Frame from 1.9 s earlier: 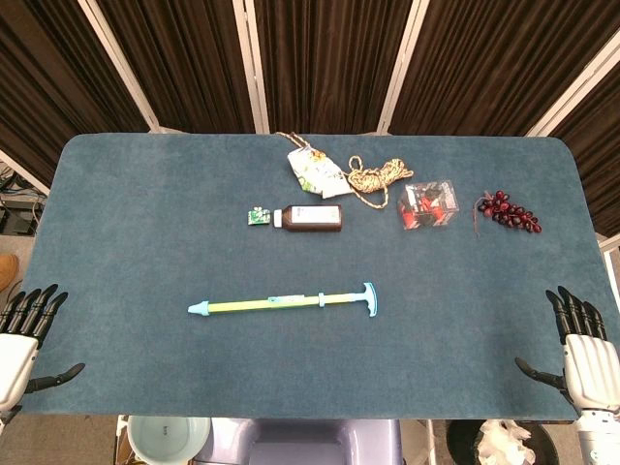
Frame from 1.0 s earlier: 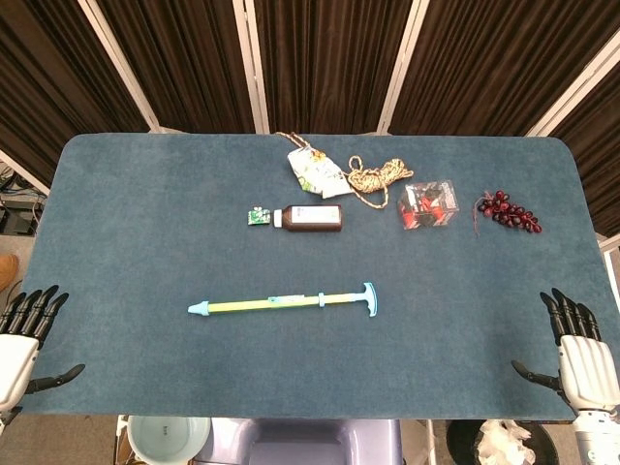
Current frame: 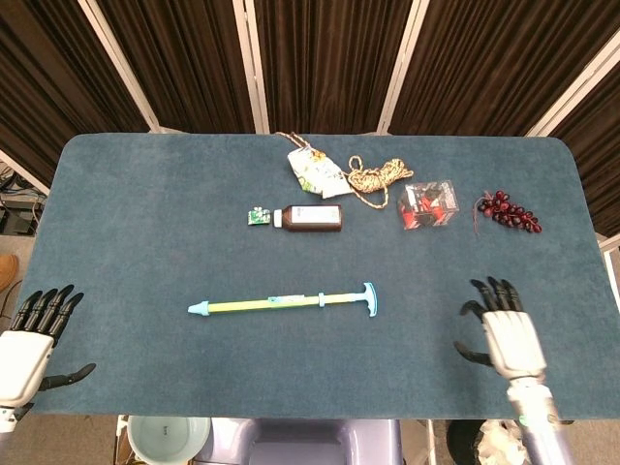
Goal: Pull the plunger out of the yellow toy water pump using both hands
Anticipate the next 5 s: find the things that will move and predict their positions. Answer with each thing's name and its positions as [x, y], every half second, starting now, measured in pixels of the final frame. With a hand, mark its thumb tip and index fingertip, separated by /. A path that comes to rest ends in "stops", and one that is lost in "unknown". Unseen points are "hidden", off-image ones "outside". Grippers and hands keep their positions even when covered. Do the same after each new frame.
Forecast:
yellow and blue toy water pump: [284, 302] [284, 302] [284, 302] [284, 302] [284, 302] [285, 303] [290, 290] [295, 281] [300, 278] stops
left robot hand: [95, 365]/[83, 294] [99, 363]/[88, 292] [100, 363]/[89, 292] [100, 362]/[88, 290] [100, 361]/[87, 290] [101, 361]/[88, 290] [104, 362]/[91, 290] [139, 337]/[136, 277] [180, 301]/[183, 258] [196, 292]/[199, 252] [214, 282]/[218, 245]
right robot hand: [454, 343]/[461, 313] [395, 326]/[400, 309] [369, 319]/[374, 299] [350, 315]/[353, 294] [346, 310]/[347, 290] [354, 309]/[356, 291] [358, 307]/[361, 293] [359, 302]/[364, 289] [363, 298]/[368, 287] [362, 299]/[367, 288] [367, 297]/[372, 286]

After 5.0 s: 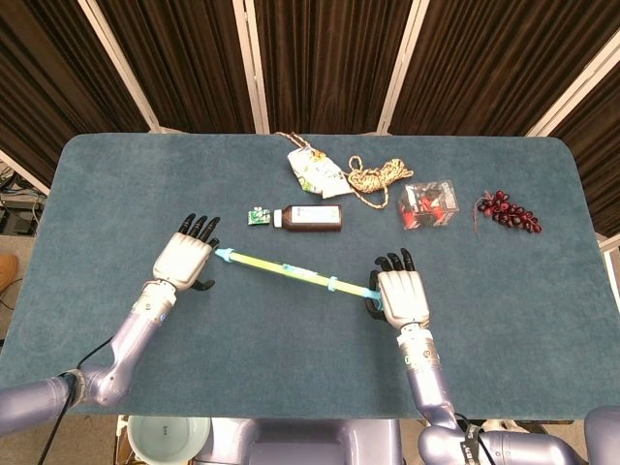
yellow and blue toy water pump: [304, 276] [304, 277] [302, 279] [303, 279] [310, 277] [320, 284] [329, 289] stops
left robot hand: [214, 282]/[218, 245] [231, 277]/[236, 242] [239, 278]/[244, 247] [239, 276]/[243, 249] [244, 278]/[249, 252] [248, 289]/[253, 263] [237, 300]/[243, 272] [224, 300]/[230, 272] [209, 299]/[214, 271] [198, 300]/[203, 273] [193, 303]/[198, 276]
right robot hand: [367, 297]/[372, 286] [367, 297]/[371, 286] [367, 299]/[371, 287] [369, 296]/[373, 285] [379, 289]/[384, 279] [395, 291]/[401, 280] [421, 293]/[427, 280] [436, 292]/[443, 277] [454, 290]/[460, 276] [467, 290]/[472, 276] [473, 291]/[480, 276]

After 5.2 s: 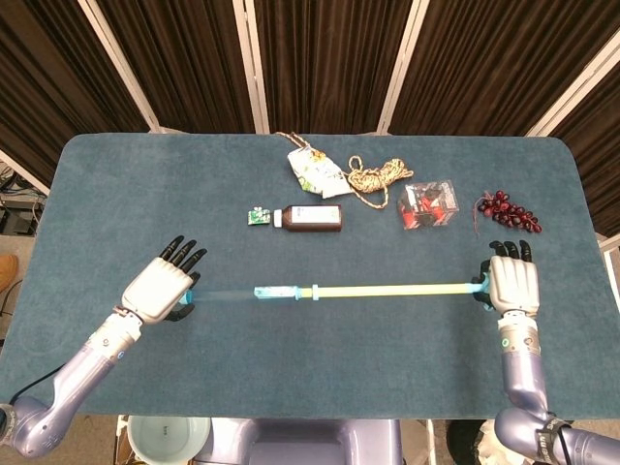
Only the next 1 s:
yellow and blue toy water pump: [332, 292] [335, 315] [335, 315]
left robot hand: [194, 305]/[199, 277] [189, 327]/[209, 264] [136, 343]/[139, 273]
right robot hand: [474, 293]/[481, 277] [472, 304]/[485, 249] [468, 343]/[478, 281]

